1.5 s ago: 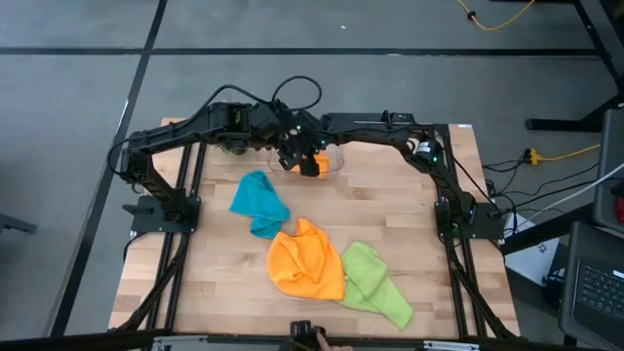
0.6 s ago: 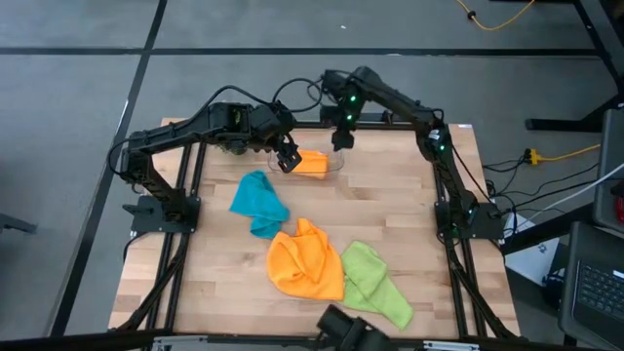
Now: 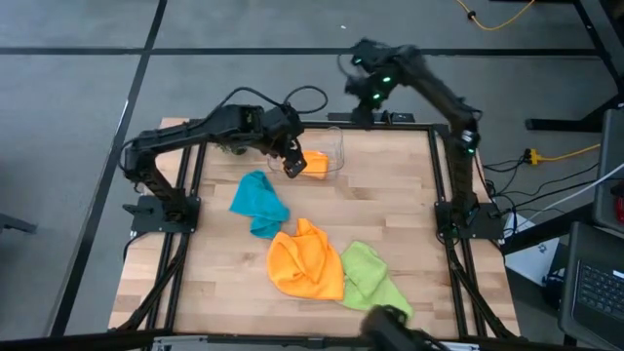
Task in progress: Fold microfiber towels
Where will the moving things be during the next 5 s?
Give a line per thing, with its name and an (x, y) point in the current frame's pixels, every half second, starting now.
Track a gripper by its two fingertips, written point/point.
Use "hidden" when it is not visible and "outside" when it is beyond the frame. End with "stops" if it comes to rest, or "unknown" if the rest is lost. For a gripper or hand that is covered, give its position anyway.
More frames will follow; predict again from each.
clear plastic container: (306, 152) (309, 153) (312, 153) (324, 158) (336, 163) (337, 162) (350, 158) (363, 155) stops
folded orange towel: (307, 164) (308, 164) (308, 164) (320, 169) (332, 174) (332, 173) (342, 169) (355, 165) stops
robot's left gripper: (295, 146)/(303, 158) (317, 151)/(324, 160) (343, 153)/(348, 163) (369, 163)/(373, 174) (321, 151)/(326, 163) (287, 165)/(289, 177) (308, 152)/(307, 164) (299, 145)/(300, 157) (286, 152)/(291, 163) (290, 158)/(295, 169) (290, 156)/(295, 168)
robot's right gripper: (353, 125)/(358, 114) (407, 101)/(418, 88) (444, 99)/(455, 87) (439, 98)/(451, 86) (439, 98)/(451, 86) (440, 98)/(452, 85) (440, 98)/(452, 85) (434, 103)/(445, 90) (375, 148)/(384, 138) (349, 170)/(360, 164) (351, 173)/(362, 167)

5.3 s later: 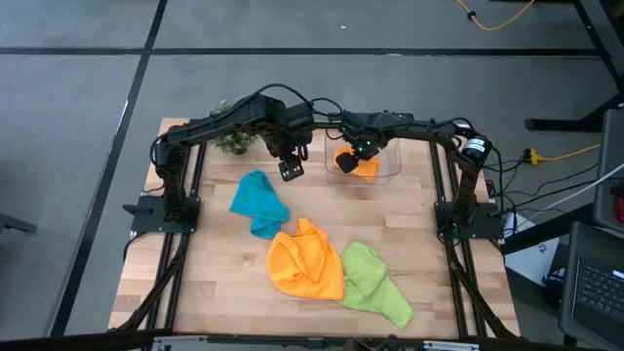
robot's right gripper: (351, 166)/(362, 159) (350, 169)/(361, 163) (350, 168)/(362, 162) (352, 171)/(361, 162) (354, 170)/(361, 160) (361, 167)/(372, 159) (362, 176)/(373, 171) (359, 170)/(371, 164) (340, 157)/(352, 152) (343, 164)/(355, 158) (345, 162)/(357, 155)

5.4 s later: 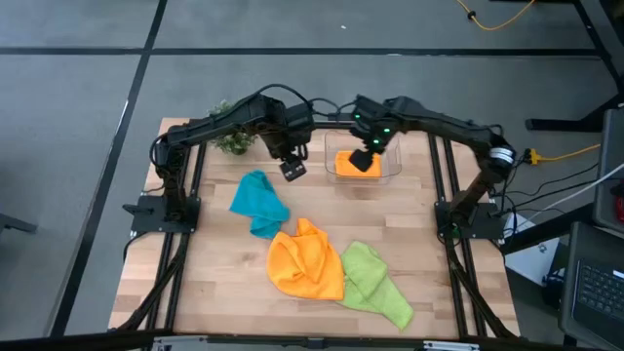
crumpled orange towel: (305, 263) (305, 263) (305, 263) (305, 263) (305, 263) (302, 267) (279, 281) (267, 286) (260, 283) (252, 278) (252, 278)
robot's left gripper: (288, 159)/(294, 170) (287, 181)/(290, 193) (283, 202)/(287, 215) (248, 201)/(252, 213) (278, 219)/(282, 230) (299, 248)/(301, 260) (221, 269)/(225, 282) (248, 265)/(253, 276) (263, 267)/(267, 280) (192, 258)/(196, 272) (255, 256)/(261, 267)
robot's right gripper: (359, 166)/(368, 156) (383, 174)/(391, 162) (383, 197)/(389, 183) (363, 203)/(370, 190) (347, 228)/(352, 213) (356, 226)/(363, 213) (358, 224)/(365, 210) stops

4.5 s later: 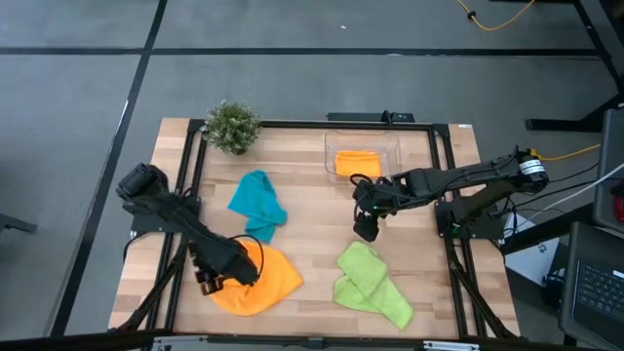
crumpled orange towel: (252, 278) (252, 278) (232, 272) stops
teal towel: (257, 206) (257, 206) (257, 206) (257, 206) (257, 206) (257, 206) (257, 206) (257, 206) (264, 207) (287, 216) (305, 218)
robot's left gripper: (192, 258)/(196, 272) (255, 256)/(261, 267) (220, 254)/(225, 267) (217, 253)/(223, 265) (245, 214)/(252, 225) (250, 207)/(258, 218) (252, 206)/(259, 218) (253, 205)/(260, 216) (253, 203)/(261, 214) (285, 206)/(292, 218) (299, 202)/(307, 214)
robot's right gripper: (355, 221)/(362, 207) (354, 221)/(361, 207) (354, 221)/(361, 207) (345, 212)/(354, 199) (311, 229)/(314, 214) (282, 228)/(284, 211) (275, 227)/(276, 212) (280, 223)/(281, 212) (290, 215)/(290, 213) (302, 210)/(302, 210) (311, 207)/(312, 207)

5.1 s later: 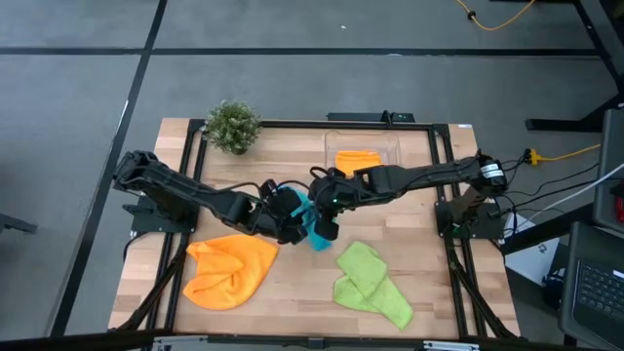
teal towel: (308, 217) (313, 216) (317, 214) (319, 211) (317, 205) (316, 203) (317, 207) (317, 210) (316, 212) (318, 209) (321, 207)
robot's left gripper: (299, 198)/(307, 210) (301, 200)/(310, 212) (301, 204)/(309, 216) (300, 212)/(307, 223) (301, 212)/(308, 223) (307, 212)/(314, 223) (305, 223)/(305, 224) (297, 222)/(297, 222) (293, 224)/(295, 226) (308, 216)/(312, 225) (312, 213)/(317, 222)
robot's right gripper: (312, 208)/(312, 208) (311, 206)/(311, 206) (315, 195)/(315, 195) (319, 191)/(319, 190) (320, 185)/(320, 185) (319, 185)/(319, 185) (321, 187)/(321, 186) stops

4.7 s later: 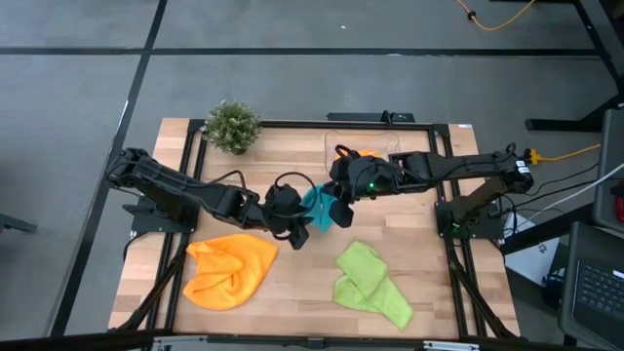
teal towel: (320, 207) (321, 207) (323, 208) (321, 207) (320, 208) (321, 208) (318, 209) (316, 229) (311, 229) (307, 229) (303, 228)
robot's left gripper: (308, 210)/(314, 218) (312, 208)/(317, 217) (314, 201)/(319, 210) (313, 213)/(316, 223) (306, 217)/(309, 227) (308, 217)/(310, 222) (301, 223)/(301, 223) (287, 236)/(287, 236) (286, 233)/(286, 233) (300, 232)/(300, 232) (262, 233)/(262, 233)
robot's right gripper: (320, 191)/(320, 190) (324, 192)/(324, 192) (322, 191)/(322, 191) (321, 190)/(321, 189) (321, 190)/(321, 190) (321, 191)/(322, 190) (322, 191)/(322, 190) (317, 211)/(319, 203) (323, 226)/(324, 212) (328, 250)/(330, 238) (318, 245)/(321, 233)

